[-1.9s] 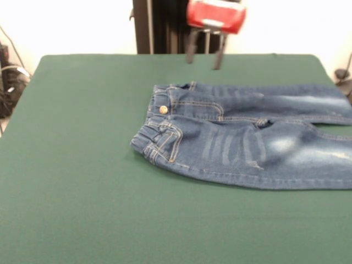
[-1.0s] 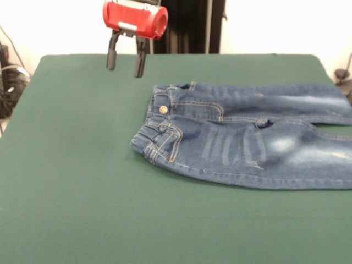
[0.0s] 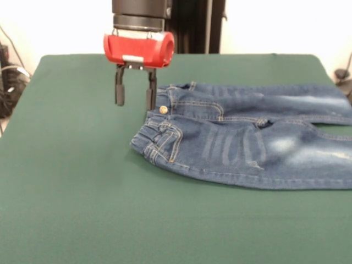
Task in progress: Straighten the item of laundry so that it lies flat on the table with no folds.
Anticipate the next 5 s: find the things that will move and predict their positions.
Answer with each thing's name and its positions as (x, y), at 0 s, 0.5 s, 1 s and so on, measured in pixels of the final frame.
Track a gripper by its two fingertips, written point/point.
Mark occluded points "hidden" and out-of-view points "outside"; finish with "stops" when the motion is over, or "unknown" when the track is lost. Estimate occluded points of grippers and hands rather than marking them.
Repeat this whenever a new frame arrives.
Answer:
gripper: (150, 107)/(128, 103) (166, 125)/(143, 122) (194, 124)/(171, 121) (175, 120)/(154, 115) (159, 122)/(139, 117) (150, 126)/(130, 121) (158, 128)/(139, 124) (169, 126)/(150, 123) (172, 127)/(153, 124) (170, 125)/(151, 122) (162, 123)/(142, 123)

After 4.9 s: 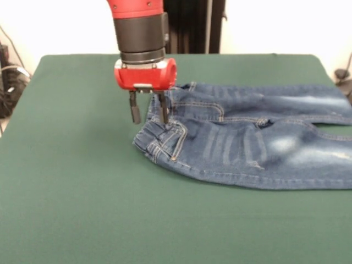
gripper: (163, 123)/(144, 122) (176, 130)/(157, 131) (207, 132)/(187, 136) (213, 130)/(192, 134) (198, 124)/(176, 128) (188, 121)/(166, 125) (178, 118)/(156, 121) (181, 110)/(161, 113) (181, 109)/(161, 112) (171, 109)/(151, 111) (169, 109)/(149, 112)

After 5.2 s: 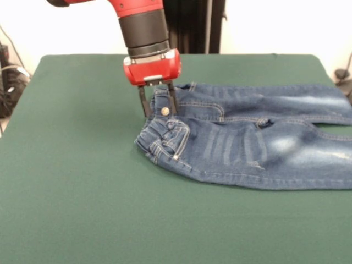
blue jeans: (255, 135) (256, 135) (255, 135) (255, 135) (255, 136) (258, 136) (258, 136) (253, 135) (242, 133) stops
gripper: (173, 111)/(154, 113) (184, 114)/(164, 118) (182, 119)/(162, 123) (175, 126)/(154, 129) (177, 133)/(157, 137) (190, 136)/(187, 137) (195, 136)/(195, 136) (154, 128)/(154, 128) (114, 126)/(114, 126) (117, 142)/(117, 142) (113, 143)/(113, 143)

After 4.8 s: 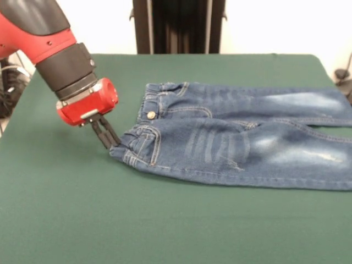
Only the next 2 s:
gripper: (117, 144)/(117, 144) (90, 148)/(90, 148) (12, 168)/(12, 168) outside (3, 119)/outside

